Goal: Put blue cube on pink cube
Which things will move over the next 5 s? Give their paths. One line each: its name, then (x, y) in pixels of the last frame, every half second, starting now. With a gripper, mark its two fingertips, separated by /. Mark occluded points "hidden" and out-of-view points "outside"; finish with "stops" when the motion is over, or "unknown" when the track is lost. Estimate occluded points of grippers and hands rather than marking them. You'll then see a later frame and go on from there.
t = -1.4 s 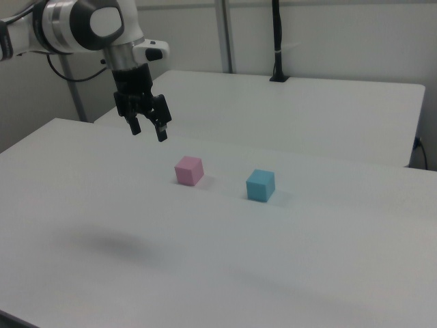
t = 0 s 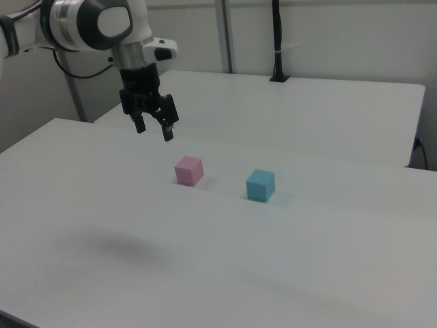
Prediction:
blue cube: (261, 185) (261, 185) (261, 185) (261, 185) (261, 185) (261, 185) (261, 185) (261, 185) (257, 174) (249, 164) (227, 157)
gripper: (169, 139)/(144, 132) (173, 135)/(148, 128) (194, 137)/(169, 130) (219, 138)/(195, 132) (242, 158)/(218, 152) (262, 162)/(237, 158) (270, 174)/(244, 172) (273, 183)/(248, 181) (270, 182)/(254, 180) (263, 156)/(246, 153) (223, 129)/(209, 128)

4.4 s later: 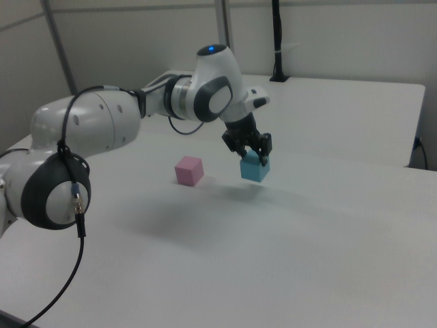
blue cube: (255, 166) (233, 159) (211, 152) (189, 145) (189, 149) (189, 153) stops
gripper: (265, 165)/(249, 163) (237, 131)/(222, 130) (194, 128)/(180, 128) (197, 142)/(184, 141) (198, 154)/(185, 153) (199, 153)/(185, 152) (203, 143)/(181, 140) (188, 111)/(165, 104) (155, 113)/(129, 108) (151, 122)/(125, 116) unknown

